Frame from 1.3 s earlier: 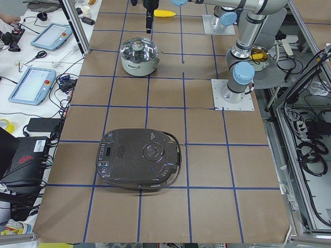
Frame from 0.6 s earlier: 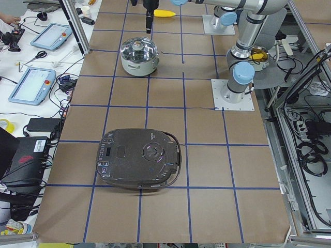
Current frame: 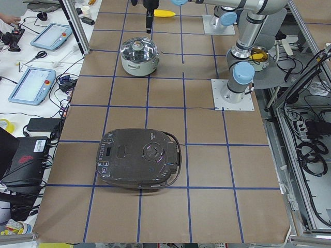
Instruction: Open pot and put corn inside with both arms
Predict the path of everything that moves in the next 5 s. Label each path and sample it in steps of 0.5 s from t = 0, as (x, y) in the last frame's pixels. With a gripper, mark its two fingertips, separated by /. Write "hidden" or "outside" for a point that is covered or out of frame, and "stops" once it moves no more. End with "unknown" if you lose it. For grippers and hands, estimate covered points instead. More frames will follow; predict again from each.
left gripper: (148, 33)/(149, 29) (148, 33)/(149, 29) (148, 33)/(149, 29) (148, 33)/(149, 29) (149, 32)/(149, 29) (149, 32)/(149, 28) (147, 35)/(147, 31) (143, 41)/(144, 37) (140, 46)/(140, 42) (137, 48)/(138, 44) (135, 47)/(136, 44)

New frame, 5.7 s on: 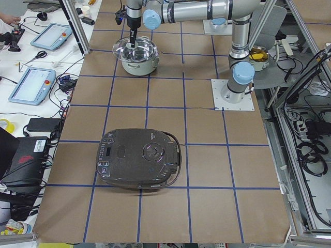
glass pot lid: (132, 50) (133, 72) (134, 93) (137, 100) (140, 104) stops
yellow corn cob: hidden hidden (164, 13) (164, 13) (164, 13) (160, 13) (151, 13) (143, 14) (141, 26) (139, 39) (140, 47)
left gripper: (132, 46)/(133, 43) (132, 70)/(133, 67) (132, 93)/(133, 90) (136, 99)/(137, 96) (139, 103)/(140, 99) (141, 98)/(141, 94) (141, 88)/(141, 83) (141, 77)/(141, 72) (144, 64)/(144, 60) (146, 52)/(147, 48) (148, 46)/(149, 41)
right gripper: outside outside (155, 14)/(154, 10) (160, 16)/(159, 12) (162, 16)/(161, 12) (158, 15)/(157, 12) (149, 16)/(148, 12) (140, 17)/(140, 13) (138, 29)/(138, 25) (136, 42)/(136, 38) (137, 50)/(136, 46)

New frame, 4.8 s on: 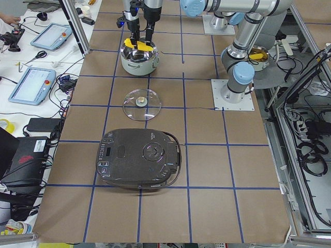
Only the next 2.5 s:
yellow corn cob: (139, 45) (141, 49) (142, 53) (141, 57) stops
left gripper: (148, 45)/(148, 41) (148, 46)/(149, 42) (148, 46)/(149, 42) (148, 46)/(149, 41) (149, 40)/(150, 36) (151, 31)/(151, 27)
right gripper: (136, 49)/(135, 44) (138, 53)/(137, 48) (139, 50)/(138, 45) (137, 32)/(136, 28) outside outside

